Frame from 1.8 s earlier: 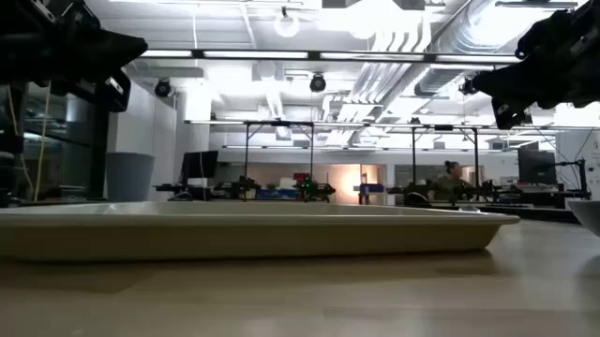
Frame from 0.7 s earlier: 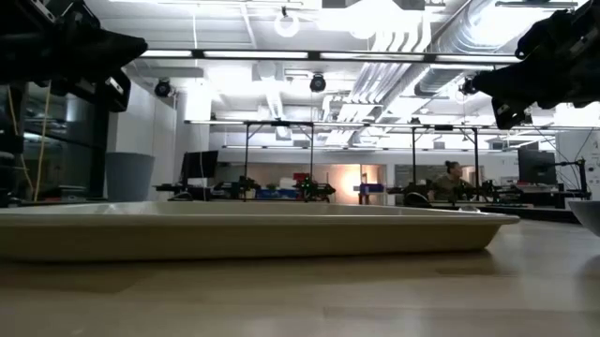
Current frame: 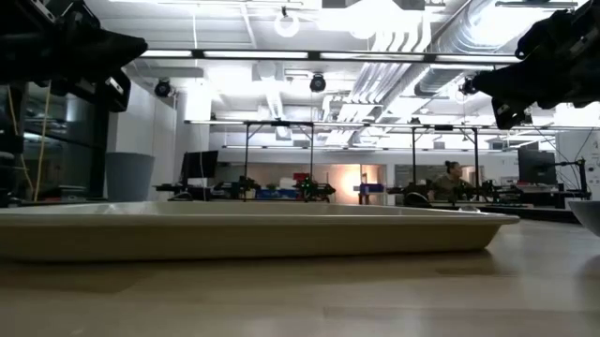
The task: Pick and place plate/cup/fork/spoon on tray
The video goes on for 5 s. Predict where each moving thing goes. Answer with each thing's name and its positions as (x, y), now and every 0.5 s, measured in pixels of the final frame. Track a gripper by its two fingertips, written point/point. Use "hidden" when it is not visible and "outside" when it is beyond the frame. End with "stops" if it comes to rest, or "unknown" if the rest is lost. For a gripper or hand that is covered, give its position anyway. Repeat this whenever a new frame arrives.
robot's right gripper: (473, 84)/(473, 84) (473, 84)/(473, 84) (473, 84)/(473, 84) (473, 84)/(473, 84) (473, 84)/(473, 84) (473, 84)/(473, 84) (473, 84)/(473, 84) outside (546, 44)/(540, 70) outside outside

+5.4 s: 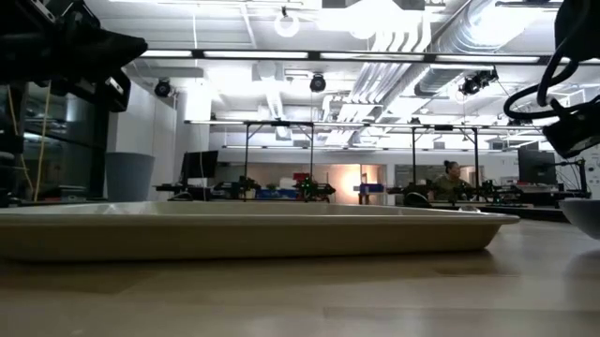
blue plate: (584, 216) (540, 110) (497, 5) (323, 82) (236, 191) (239, 192) (241, 196) (241, 203) stops
robot's left gripper: (145, 44)/(145, 44) (145, 44)/(145, 44) (145, 44)/(145, 44) (145, 44)/(145, 44) (145, 44)/(145, 44) (145, 44)/(145, 44) (145, 44)/(145, 44) (145, 44)/(145, 44) (144, 32)/(144, 32) (164, 36)/(164, 33) (147, 106)/(159, 100)
robot's right gripper: outside outside (500, 36)/(500, 36) (332, 128)/(332, 128) (329, 200)/(329, 200) (331, 201)/(331, 201) (329, 190)/(347, 198) (442, 156)/(460, 159) (440, 159)/(460, 169) (413, 141)/(431, 154) (414, 142)/(432, 155)

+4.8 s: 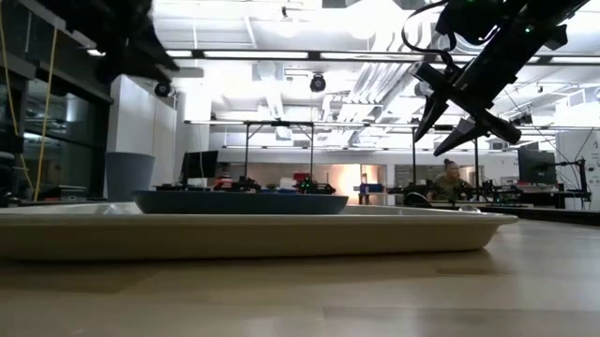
blue-grey cup: (129, 179) (129, 179) (141, 168) (152, 157) (164, 146) (167, 156) (171, 167) (173, 175) stops
robot's left gripper: (172, 83)/(178, 73) (138, 139)/(152, 138) (128, 160)/(141, 163) (129, 169)/(135, 171) (174, 132)/(174, 132) (172, 140)/(172, 140) (178, 165)/(178, 165) (186, 162)/(188, 162) (197, 116)/(205, 109) outside outside
robot's right gripper: (413, 142)/(431, 154) (415, 143)/(432, 155) (415, 144)/(433, 155) (415, 144)/(433, 155) (415, 143)/(433, 155) (415, 143)/(432, 155) (414, 143)/(432, 155) (414, 143)/(432, 155) (414, 142)/(431, 154) (450, 162)/(472, 167) (437, 216)/(461, 217)

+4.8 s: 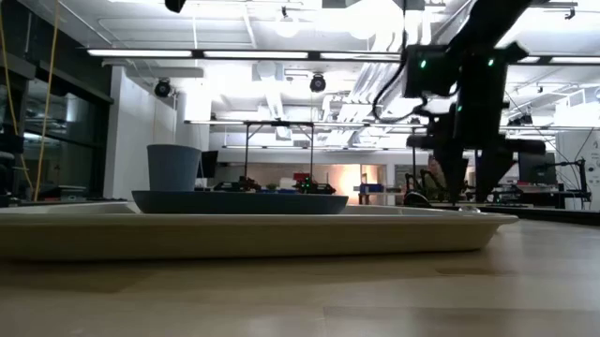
robot's left gripper: outside outside outside outside outside (343, 3)/outside (351, 2)/outside outside outside outside outside
robot's right gripper: (452, 205)/(475, 206) (446, 227)/(468, 227) (466, 216)/(470, 216) (367, 67)/(367, 68) outside outside outside outside outside outside outside

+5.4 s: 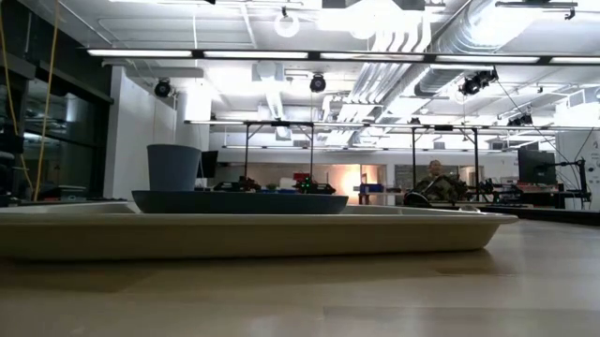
fork with wooden handle: hidden hidden hidden (339, 22) (334, 21) (319, 29) (312, 33) (312, 32) (322, 34) (331, 35) (355, 54)
robot's left gripper: outside outside outside (340, 24)/outside (348, 28)/(349, 24) (317, 47)/(318, 46) (318, 39)/(319, 38) (320, 50)/(321, 49) (318, 54)/(319, 53) (320, 52)/(324, 49) outside
robot's right gripper: outside outside outside outside outside outside/(371, 9) (377, 8)/(383, 30) (315, 19)/(327, 44) (295, 24)/(307, 41) (309, 31)/(311, 34) (359, 47)/(359, 48)

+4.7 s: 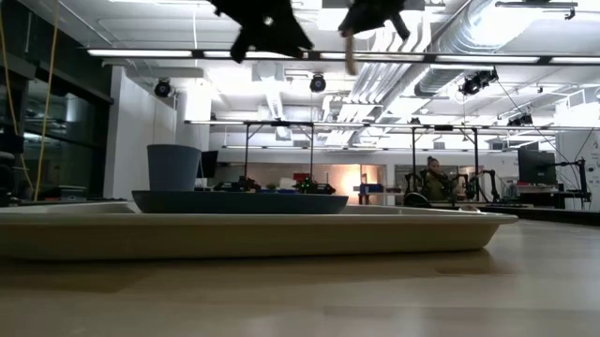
fork with wooden handle: (350, 37) (358, 66) (352, 103) (294, 148) (277, 169) hidden hidden hidden hidden hidden hidden
robot's left gripper: (305, 54)/(312, 48) outside outside stops
robot's right gripper: (338, 30)/(339, 31) (353, 69)/(353, 71) (339, 119)/(337, 120) (295, 174)/(294, 175) (284, 199)/(282, 199) (273, 198)/(271, 198) (257, 184)/(257, 185) (248, 227)/(248, 227) (239, 227)/(239, 227) (235, 226)/(235, 226) (327, 152)/(327, 152)

